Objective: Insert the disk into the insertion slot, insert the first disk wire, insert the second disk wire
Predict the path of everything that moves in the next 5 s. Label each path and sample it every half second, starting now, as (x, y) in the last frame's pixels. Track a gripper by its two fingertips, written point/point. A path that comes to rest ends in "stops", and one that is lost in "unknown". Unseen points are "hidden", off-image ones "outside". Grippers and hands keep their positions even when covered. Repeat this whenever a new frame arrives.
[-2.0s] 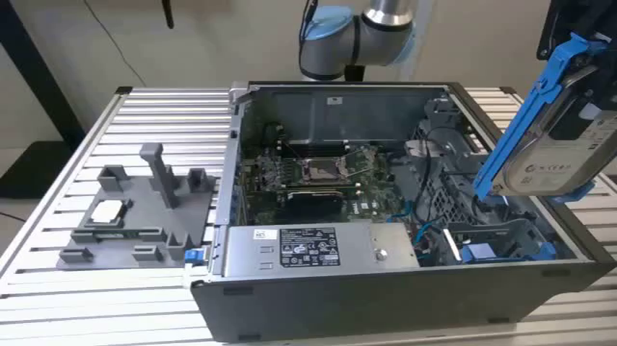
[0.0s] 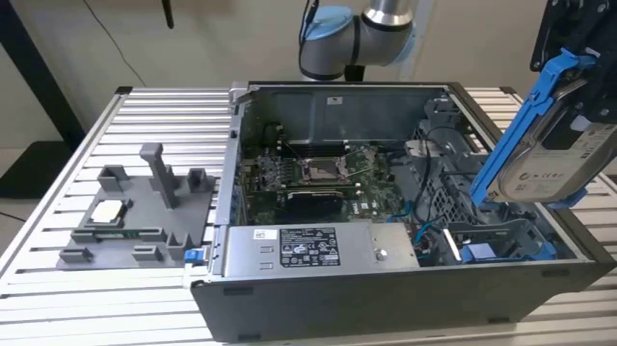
hard disk in blue caddy: (564, 137) (561, 142) (558, 147) (554, 154) (551, 159) (547, 164) (543, 169) (539, 173) (535, 178) (533, 183) (530, 186)
gripper: (536, 129)/(553, 144) (534, 133)/(549, 149) (531, 139)/(546, 155) (528, 145)/(542, 161) (524, 151)/(538, 167) (520, 155)/(534, 171) (516, 158)/(530, 174) (513, 163)/(526, 179) (512, 167)/(524, 183) (510, 171)/(523, 187) (509, 175)/(521, 191)

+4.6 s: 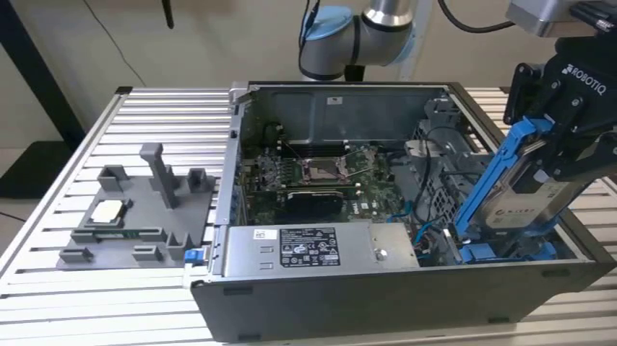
hard disk in blue caddy: (532, 184) (530, 187) (527, 190) (524, 193) (523, 194) (522, 196) (521, 197) (519, 199) (516, 202) (512, 206) (509, 209)
gripper: (510, 172)/(523, 188) (509, 176)/(521, 192) (507, 179)/(519, 196) (504, 183)/(516, 199) (503, 185)/(514, 201) (502, 187)/(514, 203) (502, 186)/(513, 202) (501, 188)/(512, 204) (497, 191)/(508, 207) (494, 196)/(505, 212) (492, 198)/(503, 214)

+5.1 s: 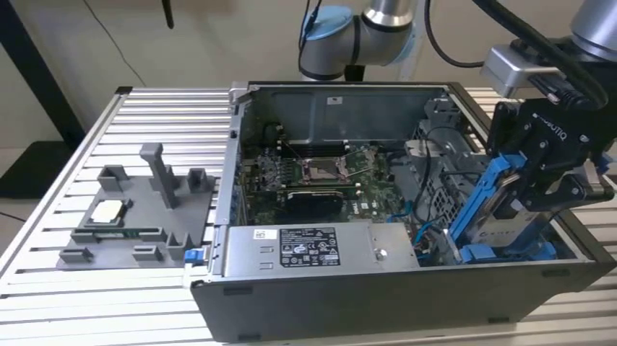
hard disk in blue caddy: (509, 210) (495, 230) (486, 242) stops
gripper: (492, 198)/(503, 214) (491, 191)/(508, 216) (493, 186)/(510, 211) (490, 180)/(507, 205) (486, 173)/(502, 197) (486, 170)/(502, 193) (487, 170)/(502, 193) (483, 167)/(498, 190) (483, 166)/(497, 189) (481, 166)/(495, 189) (482, 170)/(492, 186)

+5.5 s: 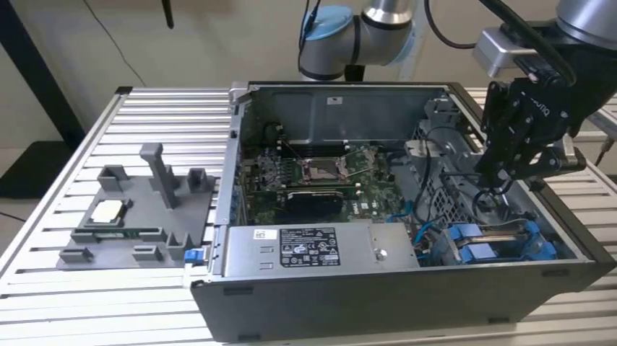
black disk cable: (461, 175) (461, 174) (461, 174) (461, 174) (462, 176) (463, 178) (464, 179) (465, 181) (466, 184) stops
gripper: (483, 171)/(491, 184) (483, 170)/(491, 184) (484, 173)/(488, 180) (484, 174)/(488, 180) (485, 177)/(489, 183) (488, 182)/(492, 188) (490, 188)/(493, 194) (491, 193)/(495, 199) (492, 197)/(496, 203) stops

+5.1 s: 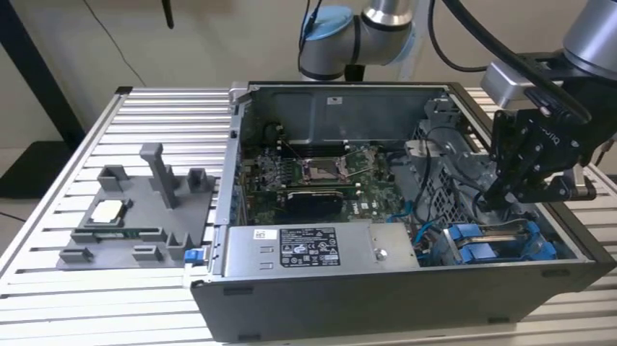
black disk cable: (468, 186) (468, 187) (469, 188) (469, 188) (470, 189) (470, 189) (471, 189) (474, 189) (479, 188) (483, 187) (486, 187)
gripper: (494, 200)/(498, 206) (495, 201)/(499, 207) (496, 203)/(500, 209) (496, 204)/(500, 210) (496, 204)/(500, 210) (496, 205)/(500, 211) (496, 207)/(500, 213) (498, 210)/(502, 216) (503, 213)/(507, 219) (508, 215)/(512, 222) (511, 216)/(515, 222)

